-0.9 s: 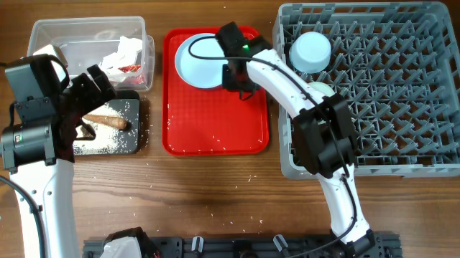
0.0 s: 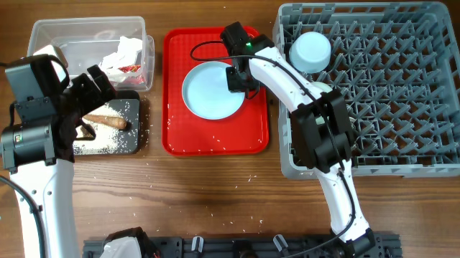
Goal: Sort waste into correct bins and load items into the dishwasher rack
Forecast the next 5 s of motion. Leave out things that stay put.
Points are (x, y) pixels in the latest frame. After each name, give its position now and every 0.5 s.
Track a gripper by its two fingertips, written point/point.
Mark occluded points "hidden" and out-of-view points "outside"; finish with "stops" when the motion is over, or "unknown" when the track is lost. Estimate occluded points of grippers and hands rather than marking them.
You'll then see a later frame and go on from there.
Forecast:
light blue plate: (213, 90) (263, 56) (347, 26) (356, 28) (350, 30) (353, 32) (359, 32) stops
robot's right gripper: (243, 88)/(244, 88) (250, 79)/(250, 79) (400, 15)/(401, 15) (413, 12)/(414, 12) (373, 24)/(397, 15) (350, 19)/(399, 12) (256, 44)/(291, 37) (292, 1)/outside (306, 103)/(347, 88) (309, 138)/(347, 128) (309, 138)/(348, 128)

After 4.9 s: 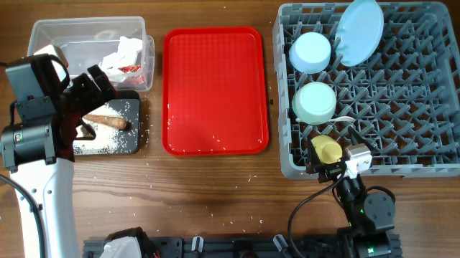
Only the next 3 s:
robot's left gripper: (66, 96)/(105, 76) (79, 117)/(119, 101) (108, 132)/(146, 130) (111, 135)/(147, 132) (114, 138)/(149, 135) stops

